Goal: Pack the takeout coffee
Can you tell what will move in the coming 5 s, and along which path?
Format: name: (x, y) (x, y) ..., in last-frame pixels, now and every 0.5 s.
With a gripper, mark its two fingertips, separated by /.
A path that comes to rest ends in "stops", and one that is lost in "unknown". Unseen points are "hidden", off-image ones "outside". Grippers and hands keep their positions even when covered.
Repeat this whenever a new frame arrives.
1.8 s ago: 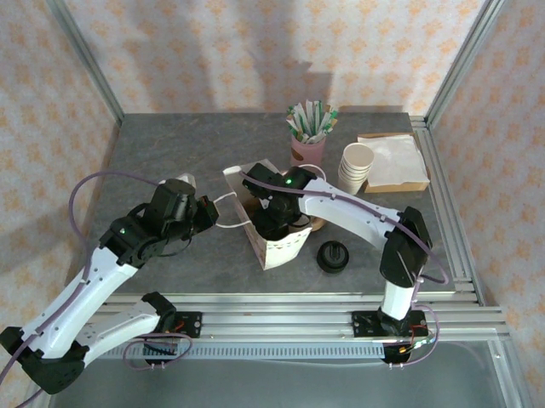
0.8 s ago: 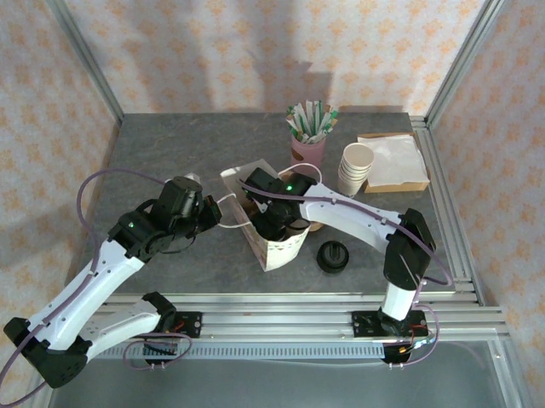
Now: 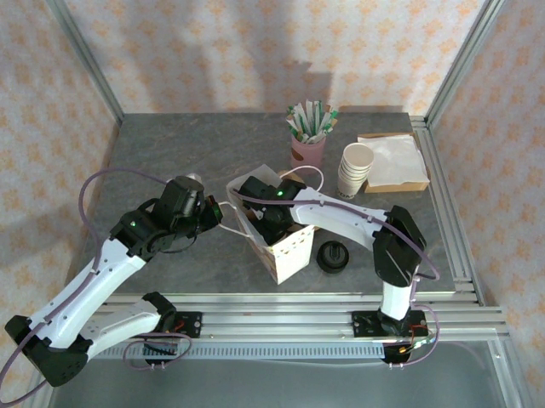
black lidded coffee cup: (278, 241) (277, 235) (276, 231) (276, 230) (275, 230) (277, 226) (279, 218) (284, 203) (289, 192) (293, 181) (291, 179)
robot's left gripper: (218, 211)/(218, 211) (217, 208)/(217, 208) (216, 202)/(216, 202) (216, 201)/(216, 201) (215, 200)/(215, 200) (201, 198)/(222, 191) (178, 179)/(212, 182) (219, 172)/(246, 196) (254, 183)/(274, 214) (264, 176)/(283, 210) (270, 172)/(289, 206)
robot's right gripper: (263, 238)/(276, 227) (268, 232)/(283, 222) (267, 227)/(282, 217) (267, 226)/(281, 216) (267, 225)/(282, 215) (267, 221)/(283, 212) (270, 202)/(287, 195) (280, 185)/(298, 178) (288, 170)/(307, 165) (296, 163)/(314, 158) (296, 162)/(313, 158)

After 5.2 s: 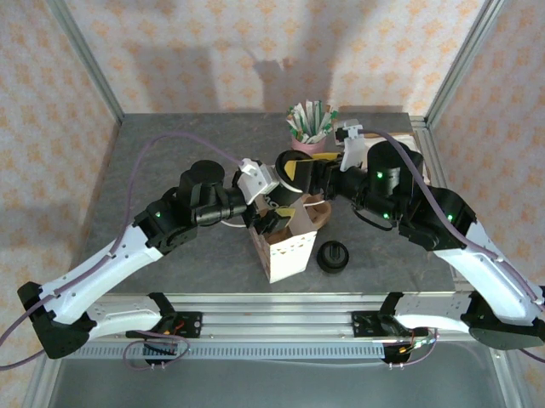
black lidded coffee cup: (290, 179) (287, 179) (285, 179) (285, 181) (282, 184) (278, 186) (276, 187) (275, 188) (275, 188) (284, 185) (278, 197)
robot's left gripper: (275, 174)/(293, 208) (279, 178)/(292, 202) (278, 184)/(290, 203) (277, 185)/(289, 205) (269, 178)/(279, 204) (264, 174)/(272, 201) (264, 175)/(272, 201) (266, 176)/(273, 204) (264, 174)/(273, 208) (246, 169)/(262, 211) (203, 170)/(236, 197)
robot's right gripper: (294, 163)/(311, 159) (294, 163)/(310, 159) (288, 163)/(305, 159) (288, 165)/(311, 159) (299, 176)/(329, 168) (294, 194)/(321, 188) (285, 193)/(309, 187) (283, 192)/(306, 186) (283, 191)/(303, 186) (293, 186)/(315, 181) (272, 199)/(295, 192)

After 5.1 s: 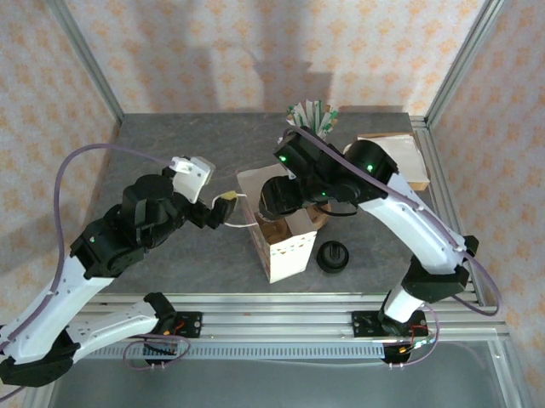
black lidded coffee cup: (276, 201) (278, 210) (279, 218) (280, 226) (281, 231) (281, 233) hidden hidden hidden hidden hidden
robot's left gripper: (197, 170)/(232, 192) (184, 176)/(219, 185) (192, 184)/(219, 189) (198, 189)/(220, 193) (204, 194)/(222, 198) (211, 199)/(222, 201) (217, 201)/(222, 202) (220, 202)/(224, 203) stops
robot's right gripper: (272, 198)/(296, 191) (271, 205)/(294, 197) (267, 209)/(290, 202) (274, 220)/(296, 213) (278, 230)/(298, 223) (276, 233)/(296, 226) (276, 234)/(296, 227) (275, 237)/(294, 231) (274, 240)/(293, 234) stops

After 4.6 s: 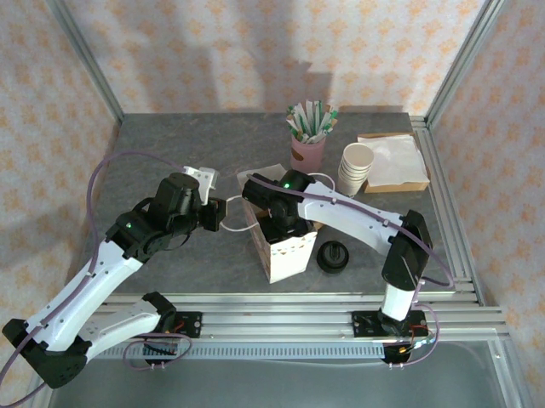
robot's right gripper: (273, 242)/(291, 236) (273, 243)/(291, 238) (273, 242)/(291, 237) (273, 243)/(291, 239) (273, 245)/(291, 240) (273, 248)/(290, 243) (274, 251)/(291, 246) (274, 251)/(291, 246) (273, 251)/(290, 246) (271, 250)/(289, 245) (265, 249)/(290, 242)

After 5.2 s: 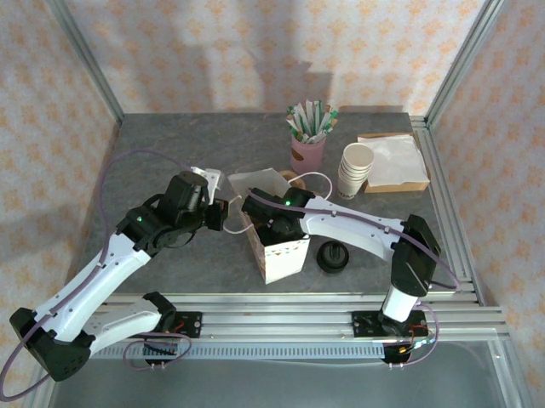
white paper bag: (269, 224) (271, 226) (274, 228) (271, 225) (268, 223) (265, 221) (260, 216) (254, 209) (248, 202) stops
brown cardboard cup carrier: (272, 236) (273, 239) (274, 242) (272, 240) (269, 237) (267, 235) (262, 231) (256, 224) (249, 217) stops
robot's left gripper: (226, 206)/(226, 206) (226, 204)/(226, 204) (224, 203)/(224, 203) (218, 198)/(218, 198) (213, 194)/(213, 194) (210, 191)/(210, 191) (198, 183)/(198, 183) (189, 177)/(189, 177) (185, 176)/(197, 176) (171, 176)/(198, 176) (166, 174)/(194, 174)
robot's right gripper: (265, 249)/(290, 241) (261, 243)/(290, 235) (261, 239)/(289, 232) (256, 215)/(286, 208) (265, 205)/(292, 198) (271, 203)/(296, 197) (287, 174)/(313, 170) (331, 135)/(357, 138) (320, 123)/(337, 126) (285, 127)/(299, 120) (287, 122)/(287, 122)

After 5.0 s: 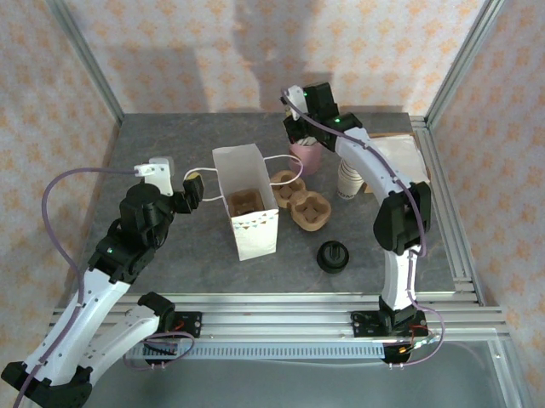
paper-wrapped straw: (301, 138) (302, 116) (268, 147) (254, 177) (253, 186) stops
white paper napkin: (393, 160) (393, 160) (393, 160) (393, 160) (393, 160) (393, 160) (393, 160) (393, 160) (402, 136) (340, 117) (225, 150)
robot's left gripper: (166, 174)/(194, 174) (166, 175)/(194, 175) (160, 175)/(189, 174) (158, 175)/(188, 173) (159, 175)/(188, 173) (162, 175)/(189, 174) (165, 175)/(192, 175) (165, 175)/(192, 175) (165, 175)/(192, 175) (167, 175)/(190, 174) (179, 176)/(194, 176)
robot's right gripper: (287, 124)/(287, 124) (304, 90)/(304, 90) (289, 117)/(289, 117) (231, 169)/(250, 153) (320, 107)/(353, 103) (393, 141)/(414, 152) (384, 151)/(403, 160) (388, 165)/(395, 168) (404, 141)/(404, 141) (343, 113)/(343, 113) (227, 152)/(227, 152)

